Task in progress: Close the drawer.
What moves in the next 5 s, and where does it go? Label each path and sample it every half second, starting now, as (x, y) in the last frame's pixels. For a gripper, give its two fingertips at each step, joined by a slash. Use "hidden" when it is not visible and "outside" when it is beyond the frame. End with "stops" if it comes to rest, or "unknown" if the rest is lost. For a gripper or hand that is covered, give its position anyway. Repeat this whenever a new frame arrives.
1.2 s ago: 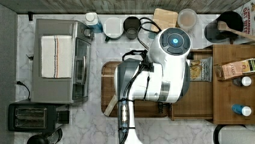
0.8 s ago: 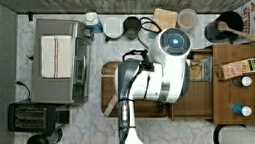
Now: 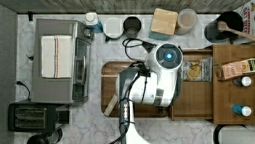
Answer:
wooden drawer with black handle: (190, 84) (190, 84) (190, 84) (190, 84) (191, 84) (200, 84) (216, 84) (225, 84) (228, 84) stops
bag of potato chips: (195, 70) (195, 70) (195, 70) (195, 70) (195, 70) (204, 70) (212, 70) hidden hidden hidden hidden
gripper: (151, 69)/(148, 68) (151, 73)/(148, 72) (148, 78)/(144, 78) (148, 79)/(145, 79) (155, 82)/(152, 83) (165, 83)/(162, 83) (184, 84)/(181, 84) (196, 82)/(193, 82) stops

